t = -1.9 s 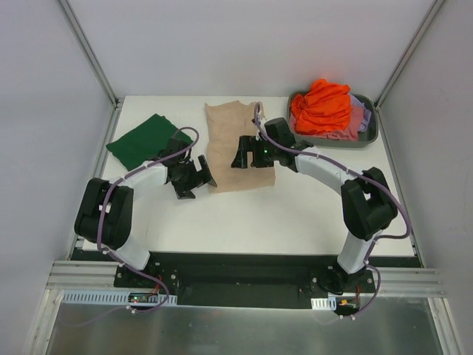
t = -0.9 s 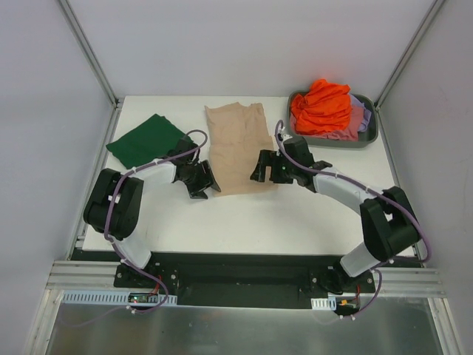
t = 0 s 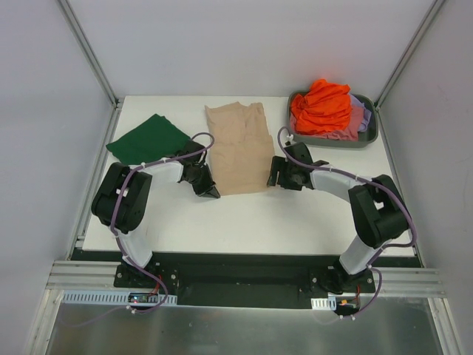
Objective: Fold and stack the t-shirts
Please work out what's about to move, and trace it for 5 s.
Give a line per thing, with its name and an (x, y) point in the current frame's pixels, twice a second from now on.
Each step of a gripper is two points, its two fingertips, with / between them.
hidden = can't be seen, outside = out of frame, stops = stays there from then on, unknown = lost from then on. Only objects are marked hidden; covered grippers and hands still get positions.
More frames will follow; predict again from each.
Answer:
tan t-shirt: (239, 149) (241, 149) (244, 164) (249, 188) (251, 204) (252, 196) (256, 186) (260, 182) (263, 178) (264, 176) (264, 174)
robot's left gripper: (219, 196)/(219, 195) (218, 195)/(218, 195) (213, 206)/(214, 205) (207, 226)/(207, 225) (202, 218)/(202, 218) (209, 186)/(210, 186) (220, 163)/(221, 162) (232, 150)/(233, 150) (227, 147)/(239, 145) (225, 153)/(249, 150) (235, 173)/(256, 170)
robot's right gripper: (268, 183)/(285, 186) (272, 183)/(277, 184) (272, 198)/(272, 198) (273, 235)/(273, 235) (275, 241)/(275, 241) (281, 215)/(281, 215) (288, 190)/(288, 190) (293, 178)/(293, 178) (292, 170)/(298, 175) (284, 168)/(299, 177) (274, 156)/(290, 164)

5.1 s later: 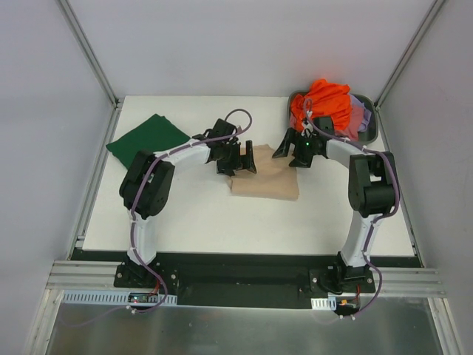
tan t-shirt: (265, 174) (263, 195) (259, 203) (259, 203) (260, 202) (262, 197) (238, 161) (197, 128) (179, 122) (173, 120) (164, 116)
robot's left gripper: (235, 175)/(256, 172) (228, 204)/(251, 205) (211, 202)/(236, 199) (212, 208)/(235, 203) (226, 206)/(235, 205) (232, 197)/(234, 196) (210, 152)/(212, 152) (174, 117)/(176, 117) (154, 113)/(156, 113) (154, 105)/(156, 105) (143, 100)/(145, 99)
robot's right gripper: (274, 157)/(290, 164) (271, 182)/(290, 186) (292, 177)/(315, 178) (306, 190)/(329, 196) (313, 191)/(337, 198) (318, 191)/(343, 198) stops

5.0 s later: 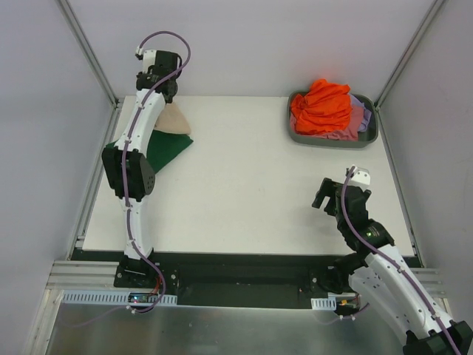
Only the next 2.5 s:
tan t-shirt: (164, 115) (155, 132) (148, 141) stops
robot's left gripper: (144, 99)/(146, 99) (129, 128)/(131, 127) (125, 156)/(132, 152) (117, 151)/(139, 136) (176, 177)/(200, 170) (181, 196)/(201, 190)

